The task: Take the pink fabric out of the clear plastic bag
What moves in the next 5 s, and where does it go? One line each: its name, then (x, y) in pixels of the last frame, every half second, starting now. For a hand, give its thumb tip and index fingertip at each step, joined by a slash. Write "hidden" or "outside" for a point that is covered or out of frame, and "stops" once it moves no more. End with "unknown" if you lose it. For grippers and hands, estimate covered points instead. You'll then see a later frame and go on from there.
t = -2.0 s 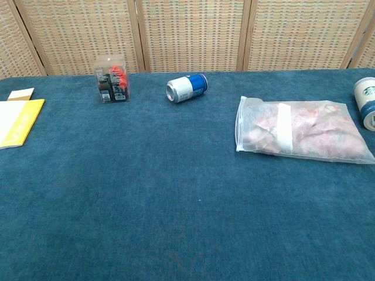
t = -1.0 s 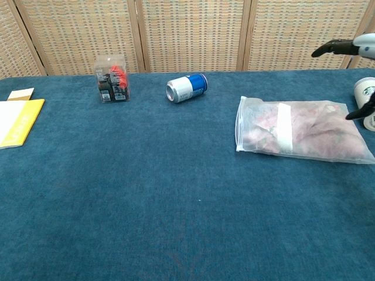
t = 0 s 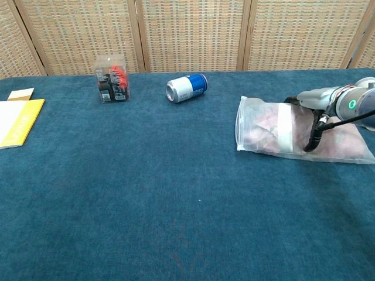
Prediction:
clear plastic bag: (301, 131) (305, 132) (261, 95) (189, 82) (159, 103) (164, 96) (166, 92) (170, 89) (175, 87) (177, 86) (169, 98)
pink floral fabric: (305, 131) (306, 132) (262, 96) (191, 83) (162, 104) (166, 97) (168, 93) (172, 90) (176, 89) (178, 87) (170, 98)
left robot hand: outside outside outside outside (15, 74)/(34, 39) (79, 89)/(95, 58) (102, 98)/(124, 59) (109, 104)/(131, 64) (119, 101)/(138, 67) (119, 96)/(137, 69) (126, 92)/(138, 70)
right robot hand: (305, 150)/(285, 105) (305, 145)/(293, 109) (263, 109)/(257, 66) (200, 99)/(184, 48) (172, 117)/(155, 71) (175, 111)/(162, 66) (178, 108)/(166, 63) (179, 104)/(168, 58) (184, 102)/(171, 55) (185, 101)/(175, 54) (199, 106)/(175, 58)

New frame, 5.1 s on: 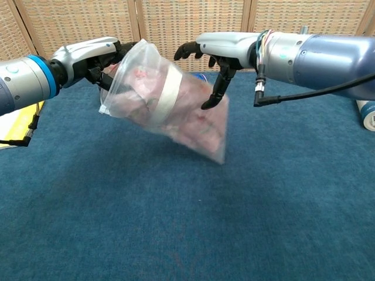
clear plastic bag: (166, 101) (164, 98) (176, 86) (189, 85) (195, 87) (197, 85) (197, 82) (197, 82) (199, 84) (215, 92) (249, 106)
pink floral fabric: (168, 101) (164, 99) (176, 87) (189, 85) (195, 87) (197, 85) (196, 82) (196, 81) (195, 82) (155, 76) (59, 62)
left robot hand: (128, 91)/(138, 70) (132, 76)/(144, 57) (146, 53)/(158, 37) (160, 45)/(173, 32) (167, 46)/(179, 34) (168, 44)/(180, 33) (167, 41)/(178, 31) (165, 43)/(177, 32) (161, 44)/(174, 32) (156, 44)/(170, 32) outside
right robot hand: (202, 108)/(175, 59) (272, 116)/(238, 60) (326, 135)/(288, 76) (311, 129)/(289, 87) (259, 128)/(250, 118) (233, 133)/(227, 128) (229, 131)/(223, 127) (229, 131)/(223, 126) (235, 131)/(229, 126) (261, 123)/(255, 118) (307, 109)/(301, 104)

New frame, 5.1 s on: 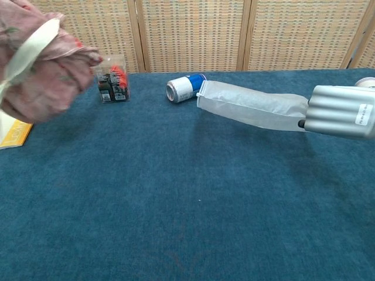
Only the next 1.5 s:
clear plastic bag: (255, 108) (259, 108) (254, 112) (221, 125)
pink floral fabric: (40, 60) (18, 98) (21, 127) (25, 133)
right robot hand: (316, 107)/(311, 101) (322, 103)/(316, 97) (333, 94)/(324, 83) (359, 61)/(340, 40)

